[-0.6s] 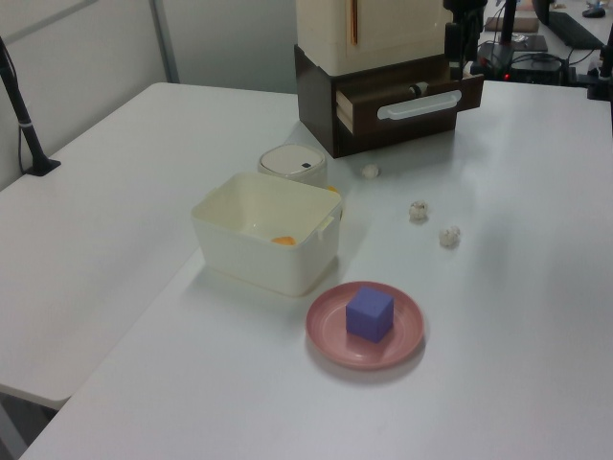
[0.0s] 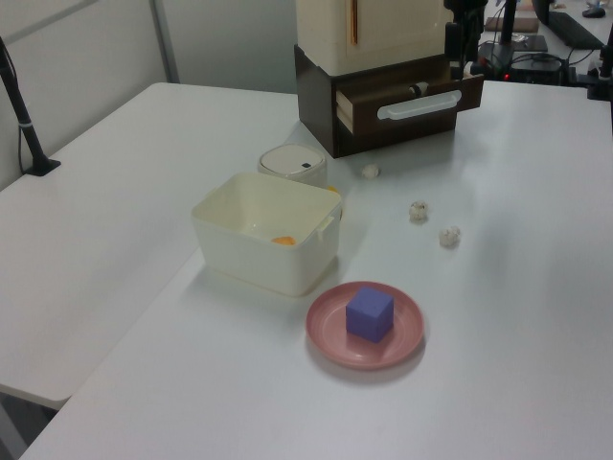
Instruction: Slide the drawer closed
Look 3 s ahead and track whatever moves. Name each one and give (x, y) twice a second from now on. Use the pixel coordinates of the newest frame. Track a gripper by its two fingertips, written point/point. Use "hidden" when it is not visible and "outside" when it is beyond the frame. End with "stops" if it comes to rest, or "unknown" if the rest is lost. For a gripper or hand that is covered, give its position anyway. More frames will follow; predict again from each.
dark brown drawer with white handle: (409, 100) (409, 100) (408, 99) (404, 94) (397, 83) stops
robot gripper: (456, 80)/(460, 77) (463, 89)/(456, 85) (438, 112)/(426, 116) (420, 117)/(409, 119) (418, 96)/(407, 97) (427, 91)/(422, 92) (437, 92)/(447, 85)

